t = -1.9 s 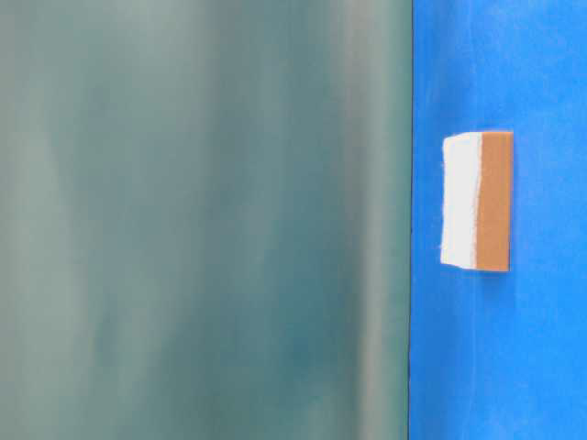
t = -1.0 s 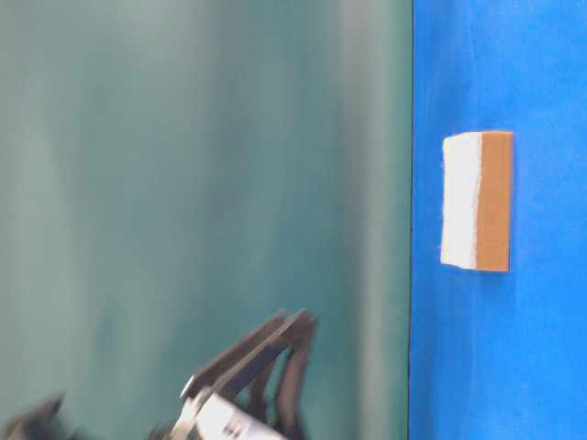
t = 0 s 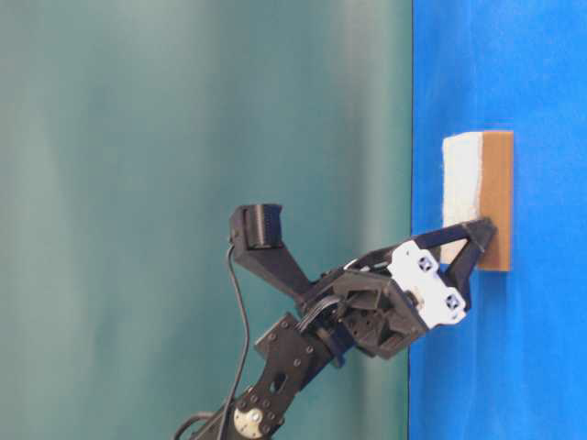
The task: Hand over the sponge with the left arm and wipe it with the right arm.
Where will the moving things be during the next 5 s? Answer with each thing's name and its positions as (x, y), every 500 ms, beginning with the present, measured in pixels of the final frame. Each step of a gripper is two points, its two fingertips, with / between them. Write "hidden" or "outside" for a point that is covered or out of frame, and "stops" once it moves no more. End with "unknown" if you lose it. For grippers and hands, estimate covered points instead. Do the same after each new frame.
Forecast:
orange and white sponge: (477, 201) (435, 201) (393, 202) (372, 202) (378, 202) (379, 202) (383, 204) (388, 208) (391, 201) (474, 191) (517, 184)
left gripper: (493, 225)/(467, 229) (450, 229)/(431, 231) (408, 232)/(396, 233) (386, 236)/(378, 236) (393, 238)/(384, 238) (393, 239)/(384, 239) (393, 240)/(385, 240) (394, 241)/(385, 241) (371, 248)/(359, 247) (276, 320)/(262, 313) (214, 368)/(198, 358)
right gripper: outside outside outside outside outside (290, 139)/(295, 125) (385, 182)/(378, 168) (408, 192)/(396, 180) (402, 183)/(396, 178) (482, 174)/(473, 170) (524, 167)/(514, 164)

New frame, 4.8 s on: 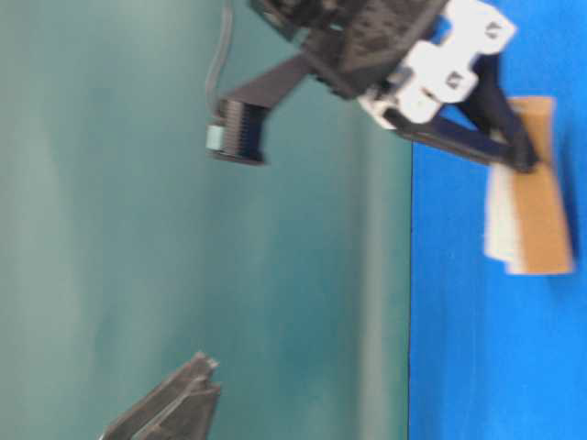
orange and white sponge: (525, 185) (504, 181) (483, 177) (510, 184) (568, 193) (521, 175) (486, 175) (538, 191) (572, 197) (532, 188) (533, 189)
left gripper: (217, 364)/(202, 354) (208, 374)/(192, 365) (198, 385)/(183, 376) (192, 391)/(177, 383) (192, 391)/(177, 383) (192, 391)/(177, 383) (195, 392)/(180, 384) stops
right gripper: (531, 168)/(521, 165) (512, 166)/(503, 164) (493, 164)/(485, 162) (523, 166)/(517, 164) (581, 170)/(574, 167) (529, 161)/(521, 159) (498, 162)/(491, 159) (546, 168)/(542, 165) (575, 171)/(573, 168) (541, 173)/(533, 170) (542, 174)/(534, 171)

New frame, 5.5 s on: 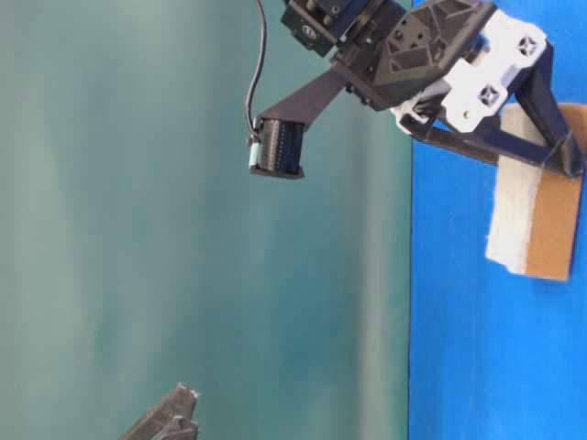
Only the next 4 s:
right gripper: (579, 175)/(539, 165) (476, 163)/(446, 157) (374, 150)/(353, 148) (287, 121)/(279, 116) (226, 66)/(234, 49) outside outside outside outside

